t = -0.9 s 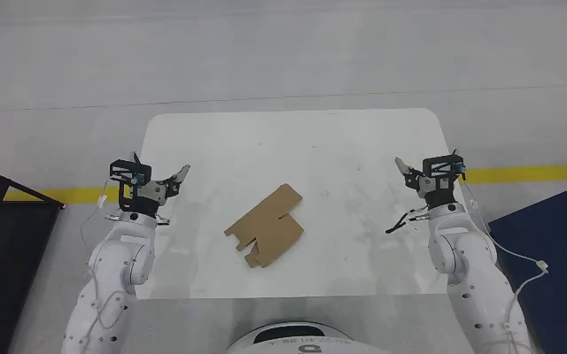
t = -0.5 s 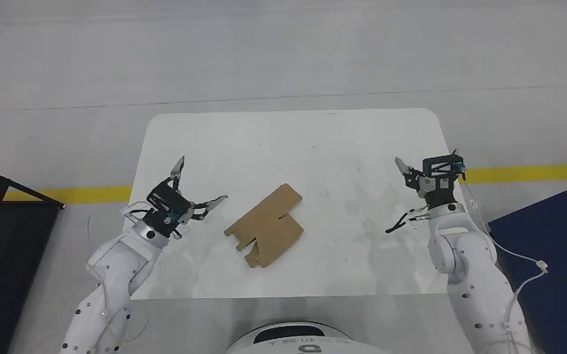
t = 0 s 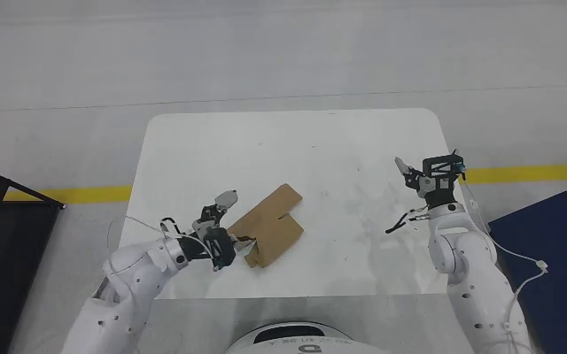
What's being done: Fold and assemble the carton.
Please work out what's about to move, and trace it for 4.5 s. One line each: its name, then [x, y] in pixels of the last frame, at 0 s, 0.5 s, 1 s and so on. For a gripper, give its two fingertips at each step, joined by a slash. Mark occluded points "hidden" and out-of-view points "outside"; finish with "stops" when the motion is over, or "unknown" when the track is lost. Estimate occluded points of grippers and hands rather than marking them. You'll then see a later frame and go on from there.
brown cardboard carton: [268, 226] [268, 226] [268, 226] [268, 226] [269, 221] [259, 189] [267, 166] [286, 178] [292, 188] [298, 185]
robot's left gripper: [233, 190]/[252, 241] [245, 223]/[243, 266] [249, 247]/[239, 286] [261, 247]/[250, 274] [265, 246]/[258, 263] [253, 208]/[253, 208] [269, 188]/[269, 188] [278, 195]/[278, 195] [290, 205]/[290, 206] [292, 203]/[292, 204]
robot's right gripper: [393, 160]/[450, 151] [393, 160]/[450, 151] [393, 160]/[450, 151] [393, 160]/[450, 151] [393, 160]/[450, 151] [393, 160]/[450, 151] [350, 173]/[398, 147] [328, 188]/[366, 151] [314, 199]/[333, 167] [315, 196]/[316, 195]

